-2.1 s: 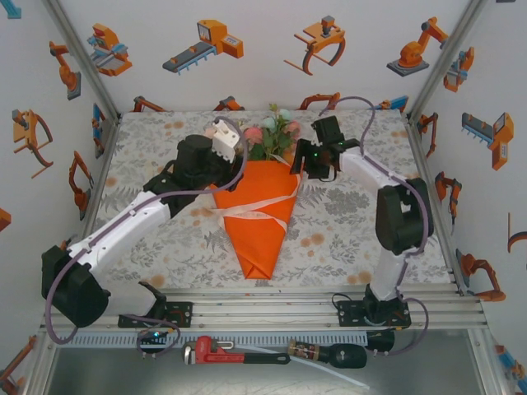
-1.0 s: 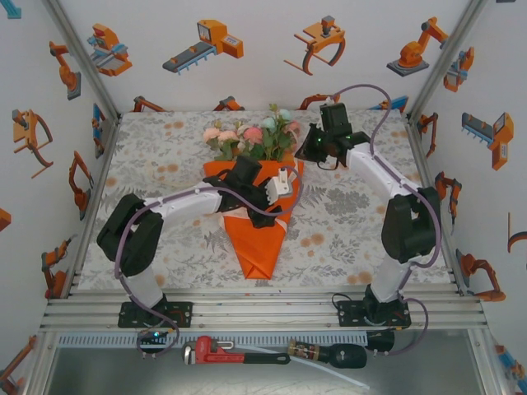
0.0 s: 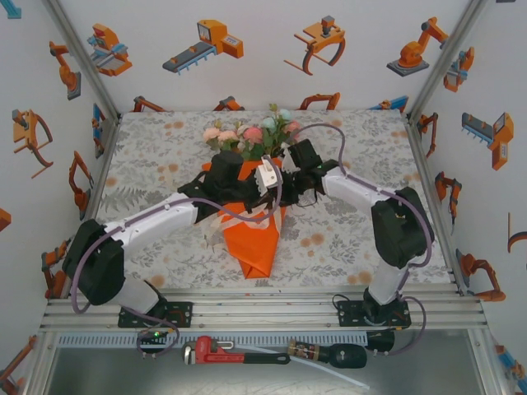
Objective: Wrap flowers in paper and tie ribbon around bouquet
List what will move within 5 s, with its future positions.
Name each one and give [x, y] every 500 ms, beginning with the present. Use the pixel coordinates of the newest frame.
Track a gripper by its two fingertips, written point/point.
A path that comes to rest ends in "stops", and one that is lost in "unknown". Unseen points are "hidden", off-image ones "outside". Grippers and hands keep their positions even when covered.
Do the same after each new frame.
flower bouquet in orange paper: [254, 186] [254, 186] [254, 186] [254, 186] [254, 186] [254, 186] [259, 184] [262, 170] [258, 155] stops
cream ribbon: [245, 218] [246, 221] [242, 221] [248, 219] [256, 215] [259, 214] [267, 205] [275, 191] [274, 190] [268, 201] [268, 206]
robot's left gripper: [280, 193]/[280, 193] [280, 190]/[280, 190] [277, 186]/[277, 186] [272, 185]/[274, 188] [201, 170]/[214, 165] [191, 202]/[200, 191] [193, 197]/[193, 197] [164, 197]/[164, 197] [135, 209]/[135, 209] [130, 215]/[133, 209] [200, 169]/[212, 168]
robot's right gripper: [266, 194]/[268, 195] [297, 184]/[300, 186] [269, 214]/[281, 221] [277, 207]/[277, 207] [318, 186]/[318, 186] [322, 179]/[322, 179] [338, 143]/[338, 143] [382, 119]/[382, 119] [412, 152]/[412, 152] [420, 157]/[423, 163] [326, 162]/[340, 159]

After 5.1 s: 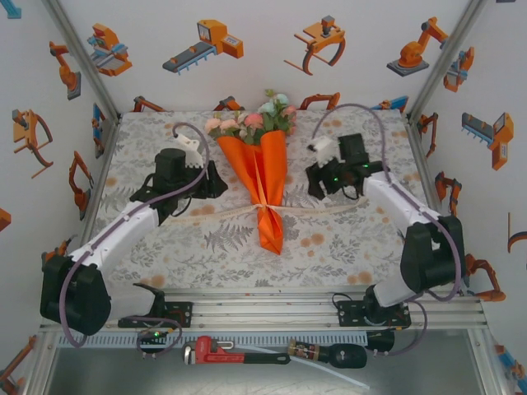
flower bouquet in orange paper: [259, 158] [259, 158] [259, 158] [258, 156] [253, 156] [253, 158] [252, 157] [248, 151] [247, 150] [246, 154] [246, 155]
cream ribbon: [268, 207] [267, 207] [262, 207] [267, 201] [265, 195] [266, 200] [268, 198] [265, 192] [269, 200] [268, 205] [259, 205]
robot's left gripper: [209, 172]/[222, 172] [217, 179]/[233, 183] [248, 171]/[266, 171] [241, 184]/[256, 184] [227, 183]/[244, 182] [224, 176]/[241, 182] [231, 196]/[239, 201] [211, 194]/[211, 194] [182, 203]/[182, 203] [189, 186]/[189, 186] [230, 174]/[230, 174]
robot's right gripper: [307, 181]/[319, 173] [290, 212]/[290, 212] [280, 191]/[280, 191] [278, 180]/[278, 180] [287, 169]/[287, 169] [286, 180]/[286, 180] [285, 179]/[285, 179] [315, 173]/[315, 173] [348, 194]/[348, 194] [344, 177]/[344, 177] [269, 161]/[269, 161]

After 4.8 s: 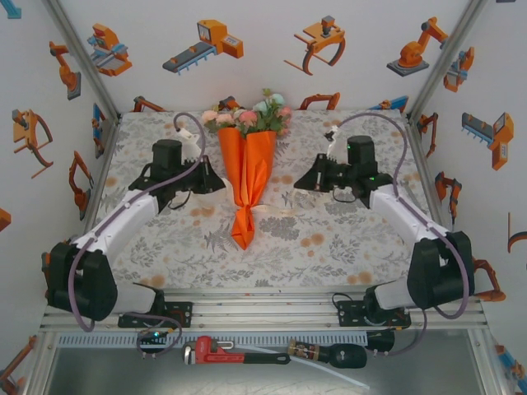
robot's left gripper: [221, 171]/[221, 171] [221, 173]/[221, 174] [224, 172]/[225, 172] [235, 170]/[237, 171] [238, 175]/[241, 176] [240, 175]/[242, 176] [242, 176]/[244, 177] [218, 183]/[221, 184] [219, 187]/[221, 188] [223, 185]/[225, 186] [238, 180]/[241, 182]
robot's right gripper: [299, 172]/[299, 172] [268, 163]/[268, 163] [262, 166]/[262, 166] [263, 167]/[263, 167] [222, 155]/[230, 156] [236, 149]/[244, 151] [211, 162]/[223, 162] [218, 181]/[232, 178] [209, 174]/[224, 169] [233, 176]/[247, 174] [245, 166]/[263, 167]

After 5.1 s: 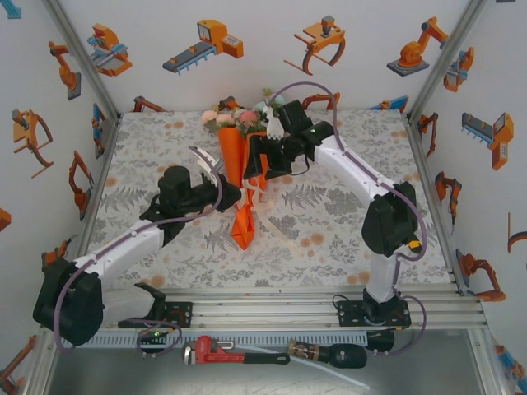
robot's left gripper: [240, 179]/[243, 183] [240, 171]/[249, 177] [240, 173]/[240, 173] [237, 173]/[237, 173] [237, 173]/[237, 173] [215, 171]/[226, 174] [209, 169]/[220, 168] [225, 180]/[228, 179] [214, 175]/[215, 174] [247, 197]/[252, 196] [230, 185]/[244, 185]
robot's right gripper: [245, 164]/[263, 165] [240, 166]/[256, 169] [245, 168]/[260, 171] [239, 182]/[249, 184] [234, 180]/[240, 181] [242, 189]/[242, 189] [243, 191]/[243, 191] [243, 191]/[243, 191] [245, 175]/[245, 175] stops

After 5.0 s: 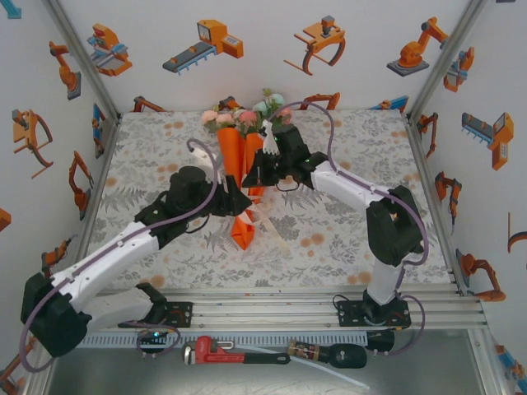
cream ribbon: [255, 213] [251, 211] [251, 211] [247, 208] [247, 206] [246, 206] [243, 206] [239, 206] [241, 208] stops
robot's left gripper: [231, 185]/[245, 186] [216, 180]/[226, 170] [229, 176]/[229, 176] [229, 168]/[229, 168] [229, 166]/[229, 166] [229, 164]/[229, 164] [225, 164]/[225, 164] [216, 165]/[216, 165] [204, 206]/[206, 205] [208, 149]/[221, 149] [267, 177]/[275, 183]
robot's right gripper: [245, 172]/[245, 172] [236, 182]/[236, 182] [233, 186]/[237, 185] [221, 199]/[228, 199] [217, 212]/[231, 214] [221, 207]/[229, 208] [217, 199]/[217, 199] [250, 177]/[250, 177] [263, 191]/[265, 191] [261, 201]/[261, 201] [266, 207]/[266, 207]

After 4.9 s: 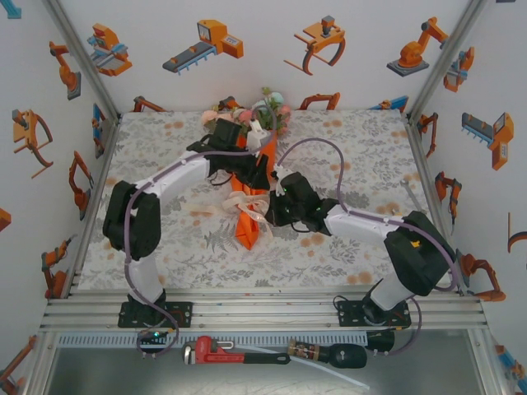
robot's left gripper: [266, 170]/[273, 175] [262, 181]/[270, 188] [265, 191]/[266, 192] [266, 185]/[267, 187] [264, 186]/[266, 187] [264, 185]/[266, 186] [264, 183]/[265, 184] [262, 180]/[264, 181] [261, 182]/[263, 183] [261, 183]/[263, 184] [262, 185]/[264, 188]
robot's right gripper: [266, 206]/[266, 206] [265, 205]/[265, 205] [266, 204]/[267, 204] [269, 197]/[270, 197] [269, 194]/[272, 194] [266, 193]/[277, 191] [270, 183]/[270, 183] [262, 185]/[262, 185] [267, 185]/[274, 186] [268, 185]/[276, 186] [266, 170]/[272, 170]

